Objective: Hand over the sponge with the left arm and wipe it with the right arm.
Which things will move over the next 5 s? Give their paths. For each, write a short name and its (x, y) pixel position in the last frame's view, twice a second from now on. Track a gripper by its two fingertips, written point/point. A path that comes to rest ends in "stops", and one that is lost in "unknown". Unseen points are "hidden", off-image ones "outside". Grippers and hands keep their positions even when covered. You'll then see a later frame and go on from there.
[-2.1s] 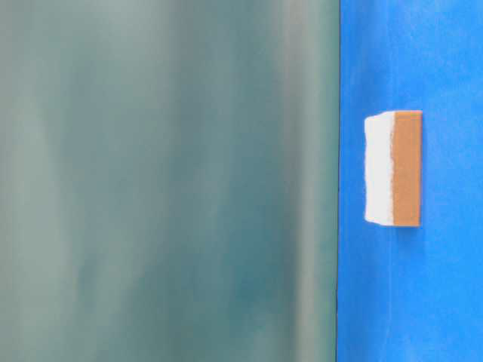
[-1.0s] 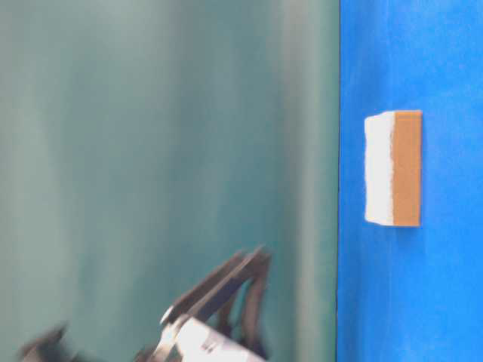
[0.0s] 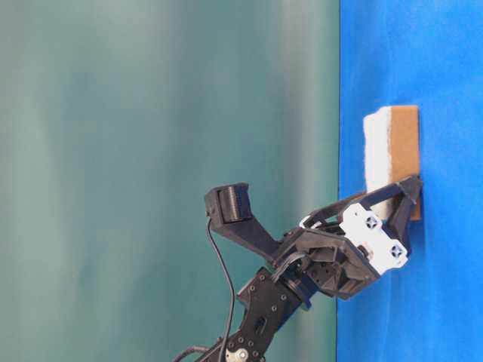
white and orange sponge: (392, 164) (371, 172) (353, 180) (341, 188) (339, 189) (341, 191) (347, 194) (338, 190) (329, 182) (319, 167) (412, 155)
left gripper: (419, 179)/(399, 182) (391, 193)/(376, 195) (371, 207)/(358, 207) (362, 219)/(349, 218) (361, 222)/(347, 220) (362, 223)/(348, 221) (361, 224)/(345, 222) (348, 219)/(322, 215) (314, 248)/(287, 236) (251, 321)/(235, 294) (240, 333)/(227, 304)
right gripper: outside outside outside outside (195, 57)/(187, 61) (284, 134)/(272, 141) (357, 177)/(343, 175) (342, 171)/(330, 169) (330, 161)/(319, 159) (321, 147)/(311, 145) (411, 135)/(398, 133)

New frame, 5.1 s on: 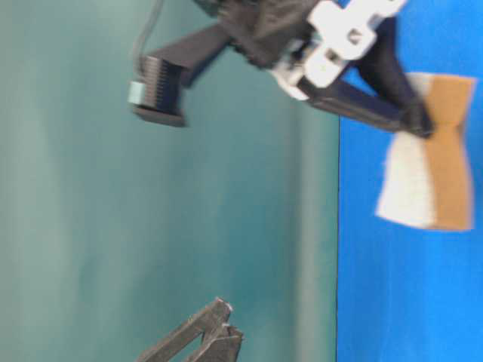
white and orange sponge: (429, 153) (417, 151) (410, 153) (440, 160) (472, 156) (441, 155) (412, 157) (481, 175) (481, 170) (456, 162) (456, 167)
right gripper: (428, 134)/(415, 131) (416, 136)/(406, 134) (414, 140)/(404, 138) (420, 144)/(410, 141) (480, 134)/(469, 133) (449, 139)/(439, 137) (411, 146)/(403, 143) outside (481, 145)/(479, 142) (456, 149)/(445, 146) (457, 153)/(446, 149)

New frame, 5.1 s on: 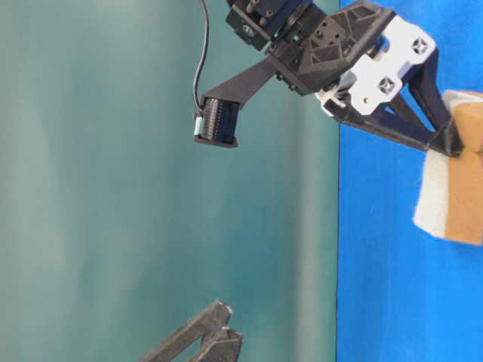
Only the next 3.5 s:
white and orange sponge: (456, 167) (435, 170) (461, 177) stops
right gripper: (457, 154)/(446, 150) (423, 157)/(393, 153) (279, 135)/(266, 140) (236, 95)/(226, 100) (194, 55)/(187, 60) outside outside outside

